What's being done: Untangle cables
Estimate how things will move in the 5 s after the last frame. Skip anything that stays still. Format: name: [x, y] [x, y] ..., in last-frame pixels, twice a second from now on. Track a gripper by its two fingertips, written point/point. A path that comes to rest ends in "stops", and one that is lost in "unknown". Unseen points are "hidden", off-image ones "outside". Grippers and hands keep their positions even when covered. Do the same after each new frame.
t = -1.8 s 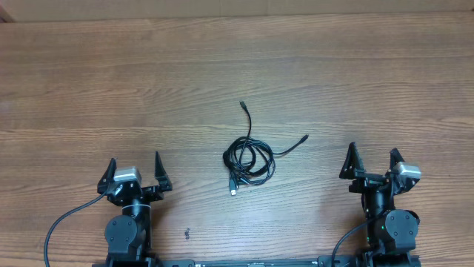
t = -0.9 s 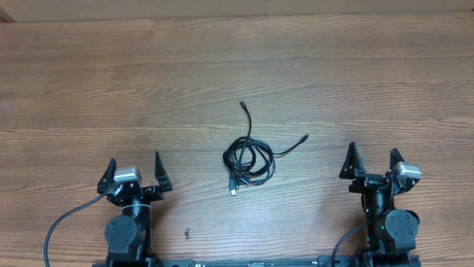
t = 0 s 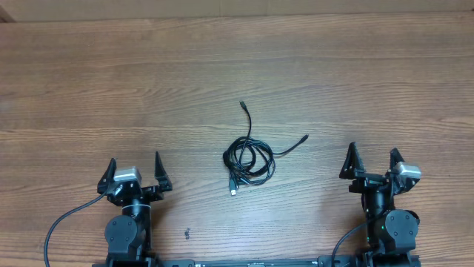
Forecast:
robot's left gripper: [117, 160]/[157, 154] [117, 160]/[157, 154] [117, 160]/[157, 154] [117, 160]/[157, 154] [117, 160]/[157, 154] [117, 160]/[157, 154] [127, 153]/[167, 153] [129, 150]/[170, 154] [150, 129]/[188, 126] [198, 130]/[232, 134] [202, 147]/[234, 149]

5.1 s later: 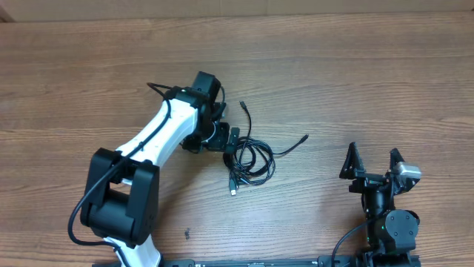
black cable bundle: [250, 158] [250, 158] [250, 158] [250, 158] [250, 158] [247, 160] [243, 154] [239, 147] [232, 150] stops
robot's left gripper: [204, 148]/[236, 150] [205, 149]/[238, 151] [207, 149]/[239, 151] [206, 154]/[236, 156] [217, 155]/[241, 158] [227, 158]/[228, 158] [227, 153]/[227, 153] [223, 132]/[223, 133] stops
robot's right gripper: [353, 145]/[391, 150] [353, 145]/[391, 150] [353, 145]/[391, 150] [353, 145]/[391, 150] [353, 145]/[391, 150] [353, 145]/[391, 150] [353, 145]/[391, 150] [353, 145]/[391, 150] [353, 145]/[391, 149] [324, 162]/[357, 154] [310, 163]/[342, 148]

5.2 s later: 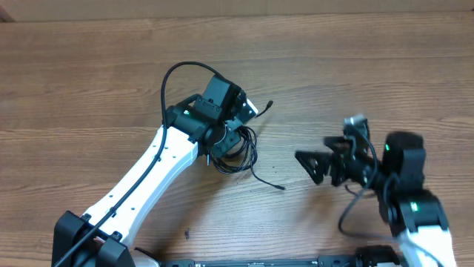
black cable bundle: [236, 151] [246, 152] [249, 152] [252, 155] [255, 157] [259, 158] [261, 157] [258, 154] [256, 151] stops
robot's left gripper: [224, 133]/[224, 133] [234, 137]/[235, 137] [237, 139]/[237, 139] [243, 142]/[244, 142] [249, 145]/[249, 145] [259, 145]/[259, 145] [252, 142]/[252, 142] [239, 138]/[239, 138] [232, 136]/[233, 136] [229, 138]/[229, 138] [222, 140]/[222, 140]
robot's right gripper: [298, 155]/[323, 140] [280, 152]/[289, 141] [261, 161]/[273, 147] [263, 156]/[275, 144] [267, 153]/[277, 144] [273, 150]/[276, 148] [273, 148]/[274, 148] [267, 147]/[267, 147] [260, 144]/[260, 144] [260, 143]/[260, 143] [270, 139]/[270, 139]

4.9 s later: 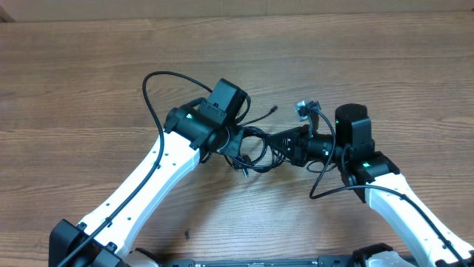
black cable bundle: [256, 149] [230, 147] [199, 144] [198, 143] [219, 140] [231, 144] [234, 147] stops
robot's left gripper: [223, 140]/[223, 140] [215, 142]/[215, 142] [200, 141]/[200, 141] [183, 134]/[183, 134] [208, 129]/[208, 129] [215, 124]/[243, 135] [200, 125]/[236, 133] [208, 146]/[225, 147] [208, 154]/[225, 154] [210, 153]/[224, 151] [211, 149]/[225, 147]
robot's right gripper: [269, 139]/[269, 139] [279, 138]/[279, 138] [300, 137]/[300, 137] [312, 134]/[312, 134] [298, 141]/[306, 139] [282, 152]/[292, 145] [281, 152]/[295, 143] stops

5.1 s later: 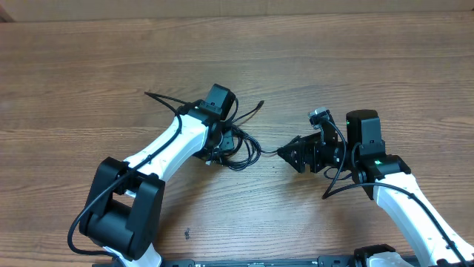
black cable bundle: [234, 148] [235, 154] [236, 152] [247, 154] [257, 151] [270, 152] [273, 151] [276, 155] [276, 154] [275, 152] [266, 152]
robot's left gripper: [211, 150]/[225, 147] [216, 152]/[216, 152] [219, 147]/[219, 147] [237, 142]/[237, 142] [249, 135]/[249, 135] [266, 140]/[266, 140] [276, 144]/[276, 144] [276, 150]/[276, 150] [276, 150]/[276, 150] [277, 152]/[277, 152] [262, 149]/[262, 149]
robot's right gripper: [280, 152]/[298, 142] [280, 152]/[298, 141] [280, 152]/[298, 141] [278, 155]/[294, 142] [275, 161]/[287, 144] [275, 162]/[286, 144] [278, 154]/[294, 141] [282, 145]/[297, 137] [286, 139]/[293, 136] [288, 136]/[290, 135] [293, 133]/[295, 133]

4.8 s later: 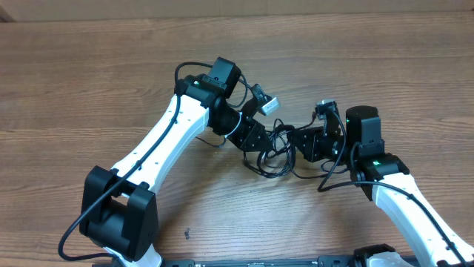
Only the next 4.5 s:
black cable bundle: [275, 151] [254, 153] [232, 155] [228, 156] [226, 156] [226, 156] [226, 157] [227, 159] [233, 163] [242, 154]
robot's left gripper: [271, 149]/[271, 150] [249, 147]/[249, 147] [237, 146]/[237, 146] [232, 144]/[234, 144] [199, 134]/[234, 144] [198, 131]/[232, 139] [200, 143]/[230, 152] [208, 147]/[223, 151] [222, 150]/[222, 150] [239, 137]/[239, 137]
robot's right gripper: [291, 134]/[293, 134] [294, 133]/[294, 133] [293, 131]/[310, 132] [292, 133]/[311, 133] [292, 134]/[311, 133] [292, 134]/[311, 134] [292, 134]/[311, 134] [292, 134]/[311, 134] [292, 134]/[311, 134] [285, 144]/[302, 136]

